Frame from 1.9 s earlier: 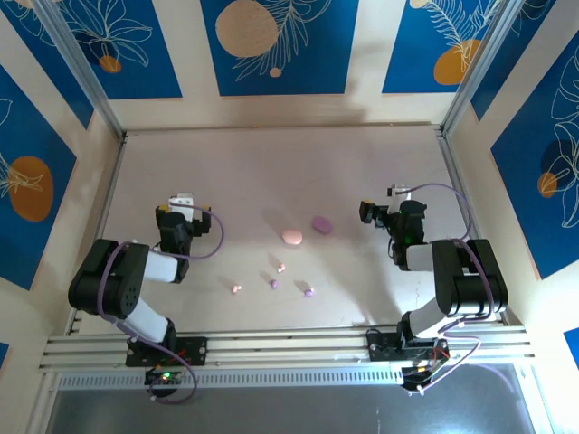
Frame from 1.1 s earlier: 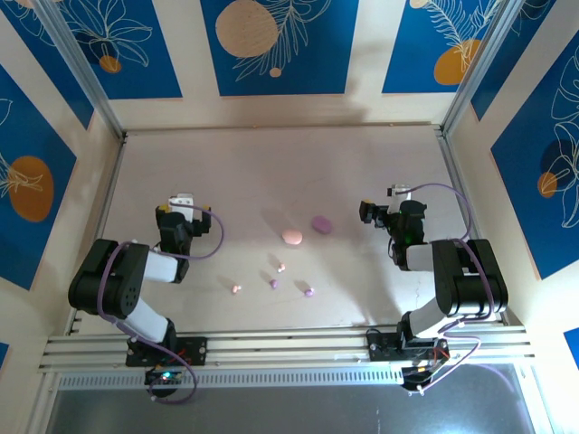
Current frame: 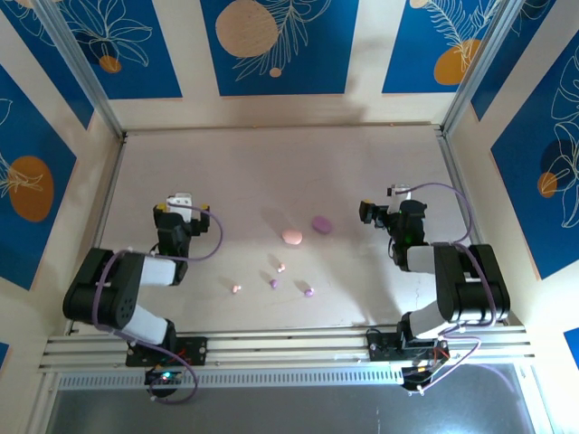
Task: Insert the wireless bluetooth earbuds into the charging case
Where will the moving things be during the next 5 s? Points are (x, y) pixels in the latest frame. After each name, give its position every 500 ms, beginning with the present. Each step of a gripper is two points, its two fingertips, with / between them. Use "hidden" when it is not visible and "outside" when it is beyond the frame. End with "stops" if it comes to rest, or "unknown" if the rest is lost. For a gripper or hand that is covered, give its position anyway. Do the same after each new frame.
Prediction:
robot's left gripper: (168, 205)/(200, 205) (183, 190)/(218, 193) (195, 208)/(225, 213) (194, 219)/(225, 225) (194, 226)/(224, 226) (197, 228)/(227, 227) (199, 228)/(229, 227) (203, 227)/(233, 227) (204, 227)/(233, 227) (204, 228)/(234, 228) (219, 230)/(244, 231)
robot's right gripper: (367, 201)/(396, 201) (368, 186)/(401, 185) (368, 199)/(394, 206) (310, 220)/(335, 220) (270, 217)/(295, 213) (274, 233)/(298, 230) (276, 239)/(295, 236) (279, 243)/(298, 236) (284, 242)/(298, 236) (285, 240)/(296, 236) (282, 238)/(293, 235)

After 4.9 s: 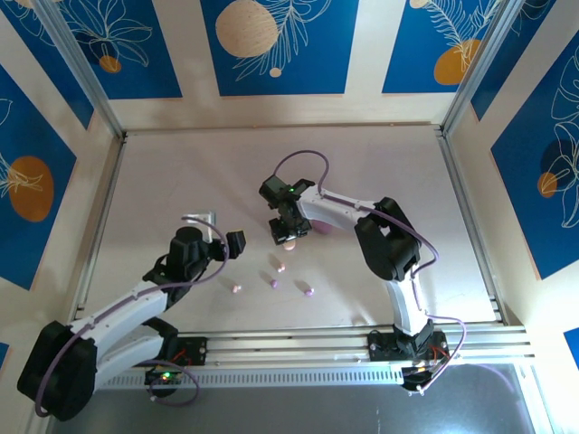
pink charging case: (289, 241) (286, 230) (279, 230) (273, 230) (270, 229) (272, 229) (272, 232) (265, 235) (262, 236) stops
robot's left gripper: (213, 231)/(241, 232) (246, 232)/(254, 233) (257, 232)/(263, 232) (257, 227)/(262, 226) (257, 229)/(262, 228) (251, 230)/(256, 229) (254, 225)/(254, 225) (257, 232)/(257, 232) (258, 233)/(258, 233) (259, 234)/(259, 234) (263, 236)/(263, 236)
robot's right gripper: (283, 239)/(293, 235) (280, 225)/(290, 225) (269, 224)/(279, 225) (267, 223)/(276, 225) (267, 225)/(276, 227) (269, 219)/(278, 221) (269, 225)/(277, 228) (261, 225)/(269, 228) (257, 228)/(265, 232) (254, 227)/(267, 233) (255, 227)/(273, 235)

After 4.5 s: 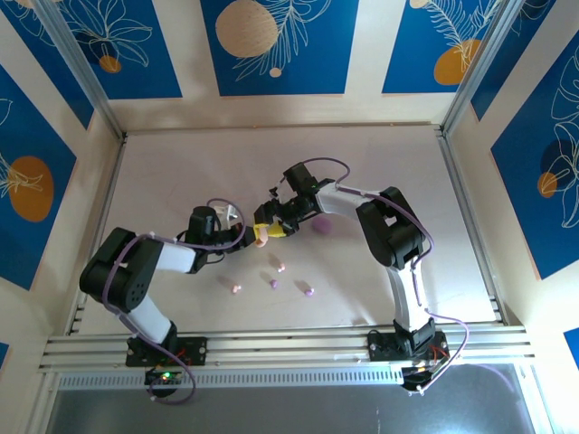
robot's left gripper: (259, 234)/(259, 234) (263, 236)/(263, 236) (265, 234)/(265, 234) (236, 227)/(244, 224) (228, 229)/(243, 223) (227, 229)/(243, 223) (227, 230)/(244, 223) (227, 231)/(244, 224) (217, 226)/(237, 220) (216, 228)/(237, 223) (218, 230)/(239, 225)
robot's right gripper: (254, 227)/(267, 233) (255, 227)/(273, 235) (261, 225)/(282, 232) (264, 243)/(287, 242) (268, 245)/(291, 240) (274, 243)/(297, 236) (276, 235)/(299, 229) (278, 238)/(300, 231) (284, 251)/(300, 250) (279, 254)/(292, 255) (281, 261)/(292, 263)

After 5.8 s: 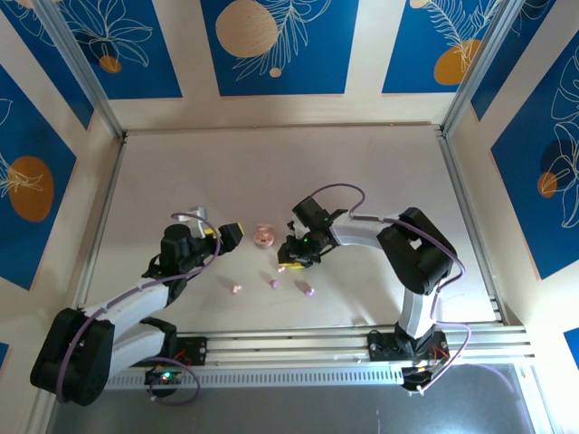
pink earbud: (281, 268) (281, 268) (280, 269) (280, 265) (286, 254) hidden hidden hidden hidden hidden hidden
robot's left gripper: (218, 230)/(240, 226) (218, 230)/(240, 226) (218, 230)/(240, 226) (219, 230)/(241, 226) (235, 226)/(255, 231) (231, 224)/(253, 230) (231, 228)/(254, 231) (219, 231)/(241, 227) stops
robot's right gripper: (281, 264)/(289, 265) (279, 264)/(286, 265) (279, 265)/(284, 266) (278, 264)/(282, 265) (285, 251)/(289, 251) (297, 236)/(302, 235) (303, 236)/(308, 234) (289, 232)/(294, 230) (271, 228)/(276, 226) (270, 233)/(274, 231) (268, 235)/(272, 233)

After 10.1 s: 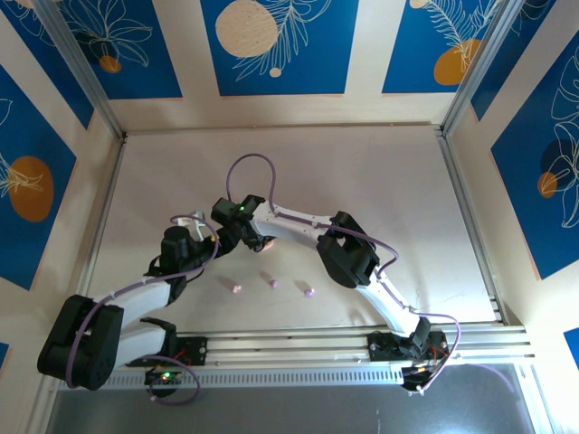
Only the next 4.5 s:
robot's left gripper: (218, 237)/(238, 229) (219, 237)/(238, 230) (222, 236)/(240, 229) (220, 233)/(237, 227) (216, 224)/(229, 221) (193, 229)/(215, 222) (196, 242)/(216, 229) (196, 240)/(213, 225) stops
robot's right gripper: (265, 237)/(270, 233) (266, 238)/(271, 233) (266, 239)/(273, 234) (266, 243)/(266, 243) (265, 243)/(273, 240) (243, 271)/(254, 267) (229, 295)/(246, 289) (224, 299)/(241, 293) (222, 295)/(239, 289) (225, 290)/(241, 284)

